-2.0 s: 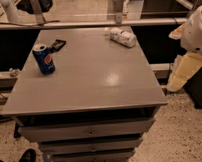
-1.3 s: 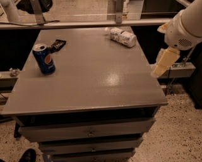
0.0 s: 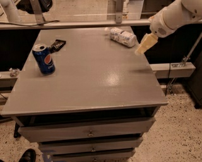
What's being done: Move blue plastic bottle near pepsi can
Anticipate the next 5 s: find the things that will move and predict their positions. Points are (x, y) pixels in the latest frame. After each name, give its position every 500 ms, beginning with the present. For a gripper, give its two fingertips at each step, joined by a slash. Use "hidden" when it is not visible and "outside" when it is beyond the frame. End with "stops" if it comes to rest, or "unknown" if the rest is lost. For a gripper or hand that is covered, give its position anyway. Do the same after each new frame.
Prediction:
clear plastic bottle with label: (122, 37) (122, 37) (122, 37) (122, 37) (122, 37) (122, 37) (121, 36) (119, 34) (118, 33) (114, 31) (111, 30)
robot gripper with yellow fingers: (137, 53)/(149, 20) (132, 51)/(147, 19) (127, 47)/(143, 21) (122, 44)/(139, 24) (119, 44)/(135, 27) (118, 44)/(130, 31) (119, 43)/(127, 33) (119, 42)/(126, 32) (119, 41)/(125, 32) (116, 39)/(123, 29) (114, 40)/(120, 29)

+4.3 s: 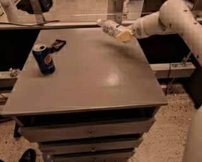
clear plastic bottle with label: (116, 31) (112, 30) (104, 35) (92, 41) (82, 48) (74, 53) (68, 56) (65, 60) (63, 62) (63, 64) (64, 65)
blue pepsi can: (44, 59) (44, 59) (44, 59) (44, 59) (44, 59) (44, 59) (44, 59) (40, 63) (38, 65) stops
robot gripper with yellow fingers: (117, 39)/(123, 29) (115, 39)/(121, 29) (108, 44)/(114, 33) (98, 52)/(104, 39) (89, 58)/(94, 44) (81, 63)/(86, 49) (76, 66)/(80, 51) (72, 70)/(76, 55) (71, 71)/(75, 57) (71, 75)/(76, 55) (72, 82)/(80, 47)

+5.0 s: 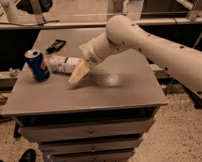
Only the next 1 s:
robot gripper with yellow fingers: (72, 82)/(80, 47) (78, 77)/(88, 45) (92, 66)/(103, 37)

